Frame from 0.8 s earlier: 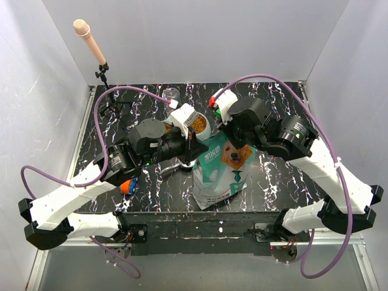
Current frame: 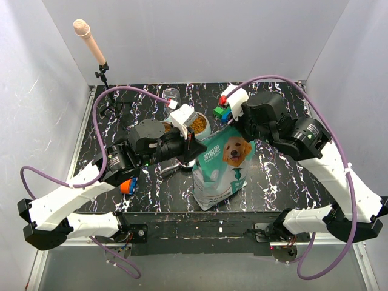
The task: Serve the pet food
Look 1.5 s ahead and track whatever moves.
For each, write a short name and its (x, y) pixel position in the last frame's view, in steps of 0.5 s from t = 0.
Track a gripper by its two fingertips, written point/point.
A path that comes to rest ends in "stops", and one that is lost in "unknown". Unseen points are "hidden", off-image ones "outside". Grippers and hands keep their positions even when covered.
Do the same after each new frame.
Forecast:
robot's left gripper: (206, 148)/(207, 149) (204, 152)/(205, 153) (201, 151)/(206, 156) (196, 128)/(215, 146)
robot's right gripper: (237, 125)/(240, 122) (250, 119)/(256, 113) (253, 119)/(261, 113) (261, 115)/(286, 107)

